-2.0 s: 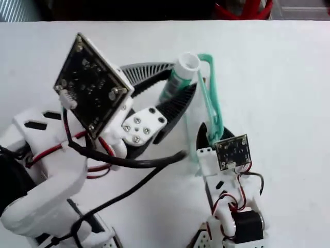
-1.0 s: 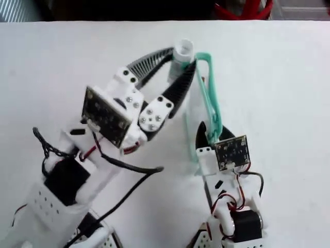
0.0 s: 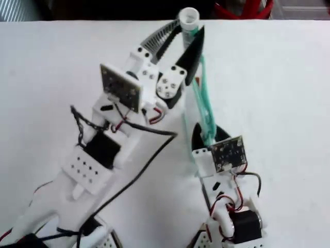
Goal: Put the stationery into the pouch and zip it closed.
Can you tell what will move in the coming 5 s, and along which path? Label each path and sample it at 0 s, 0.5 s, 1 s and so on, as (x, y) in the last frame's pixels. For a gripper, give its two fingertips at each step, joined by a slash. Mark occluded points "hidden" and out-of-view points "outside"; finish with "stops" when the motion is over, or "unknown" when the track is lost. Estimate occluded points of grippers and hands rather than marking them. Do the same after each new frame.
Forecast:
green and white marker: (190, 33) (191, 28) (192, 31) (193, 33) (194, 35) (196, 38) (196, 75) (197, 74) (216, 91) (212, 95) (204, 101)
mesh pouch with teal zipper: (200, 111) (199, 111) (199, 111) (199, 111) (200, 111) (200, 111) (200, 111) (201, 111) (217, 107) (217, 108) (211, 107)
left gripper: (180, 20)/(204, 26) (185, 18)/(203, 22) (186, 21)/(204, 25) (187, 24)/(205, 28) (188, 28)/(206, 31) (190, 31)/(208, 34) (188, 34)/(207, 36) (181, 40)/(201, 43) (181, 39)/(201, 42) (166, 29)/(187, 31) (141, 42)/(158, 45)
right gripper: (198, 122)/(210, 122) (198, 122)/(210, 122) (198, 122)/(210, 122) (199, 122)/(211, 122) (199, 122)/(211, 122) (199, 122)/(211, 122) (199, 122)/(211, 122) (201, 121)/(213, 122) (209, 128)/(222, 127) (213, 126)/(226, 126) (211, 118)/(230, 117)

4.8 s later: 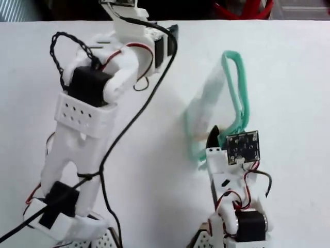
green and white marker: (209, 98) (199, 101) hidden hidden hidden hidden (147, 173) (161, 173) (150, 178) (140, 172) (133, 164)
mesh pouch with teal zipper: (217, 109) (206, 108) (206, 112) (188, 102) (174, 119) (155, 151) (146, 183) (155, 192) (142, 196) (134, 181) (128, 161)
left gripper: (157, 23)/(178, 25) (124, 60)/(142, 63) (114, 104)/(134, 112) (126, 122)/(144, 130) (113, 136)/(148, 156) (125, 169)/(152, 208) (102, 165)/(133, 204) (117, 153)/(143, 187) (110, 157)/(139, 192) (104, 160)/(130, 185) (102, 160)/(122, 175)
right gripper: (216, 125)/(228, 125) (207, 112)/(223, 112) (208, 115)/(220, 115) (187, 110)/(199, 107) (187, 138)/(199, 130) (180, 178)/(185, 160) (178, 204)/(175, 187) (163, 212)/(161, 199) (158, 215)/(155, 203) (152, 190)/(158, 167) (146, 158)/(161, 122)

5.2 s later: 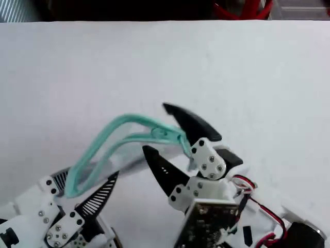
green and white marker: (130, 161) (134, 159) (138, 138) (135, 137) hidden hidden (131, 157) hidden hidden hidden hidden
mesh pouch with teal zipper: (126, 152) (133, 152) (142, 134) (143, 135) (134, 145) (138, 147) (138, 160) (145, 149) (154, 132) (157, 124) (159, 120)
left gripper: (101, 160)/(119, 171) (110, 158)/(129, 168) (119, 138)/(139, 145) (121, 146)/(155, 162) (104, 123)/(134, 132) (111, 143)/(142, 159) (123, 150)/(144, 169) (131, 143)/(145, 155) (138, 132)/(147, 136) (141, 124)/(149, 127) (144, 118)/(152, 120)
right gripper: (143, 146)/(163, 103) (152, 142)/(163, 119) (156, 123)/(162, 111) (156, 123)/(164, 112) (144, 158)/(157, 145) (148, 155)/(162, 145) (155, 157)/(165, 142) (167, 144)/(185, 122) (180, 126)/(211, 98) (184, 119)/(216, 95) (186, 113)/(217, 97)

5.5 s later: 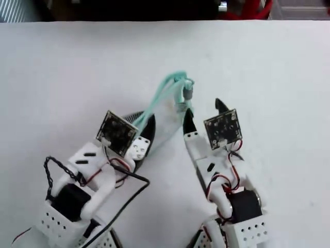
mesh pouch with teal zipper: (161, 115) (159, 115) (159, 115) (158, 115) (165, 114) (172, 113) (173, 112) (179, 114) (185, 115) (188, 114) (187, 110)
left gripper: (146, 111)/(154, 114) (144, 113)/(152, 116) (144, 113)/(152, 116) (143, 113)/(152, 116) (147, 115)/(165, 123) (150, 117)/(178, 130) (153, 117)/(180, 128) (156, 122)/(183, 133) (158, 124)/(185, 132) (166, 125)/(190, 133) (168, 122)/(191, 132)
right gripper: (189, 108)/(217, 98) (184, 90)/(207, 81) (181, 88)/(201, 80) (177, 89)/(189, 83) (186, 84)/(198, 77) (194, 79)/(207, 71) (196, 69)/(209, 62) (209, 68)/(221, 63) (217, 72)/(229, 66) (216, 73)/(229, 68) (210, 75)/(222, 70)

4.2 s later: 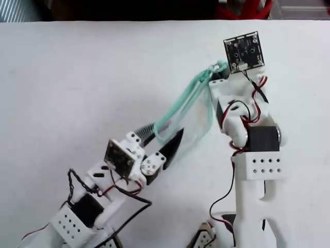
mesh pouch with teal zipper: (186, 115) (189, 114) (188, 110) (189, 111) (188, 111) (190, 111) (192, 111) (192, 111) (192, 111) (189, 111) (188, 111)
left gripper: (159, 122)/(184, 128) (170, 126)/(194, 137) (168, 118)/(189, 125) (169, 111)/(185, 114) stops
right gripper: (216, 72)/(228, 67) (217, 74)/(229, 70) (213, 74)/(225, 70) (204, 74)/(217, 69) (202, 77)/(218, 70) (241, 82)/(264, 78) (253, 88)/(278, 85) (225, 97)/(245, 91) (215, 99)/(233, 93) (207, 90)/(222, 84) (209, 80)/(223, 76)

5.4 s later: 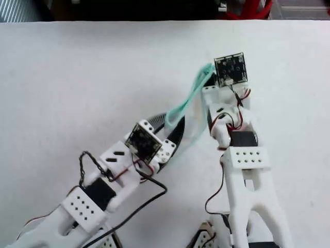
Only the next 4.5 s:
right gripper: (212, 73)/(227, 70) (209, 81)/(221, 76) (212, 79)/(221, 76) (227, 61)/(236, 57) (202, 75)/(213, 67) (191, 108)/(201, 101) (189, 143)/(206, 134) (209, 144)/(242, 129) (210, 114)/(248, 106) (208, 100)/(242, 96)

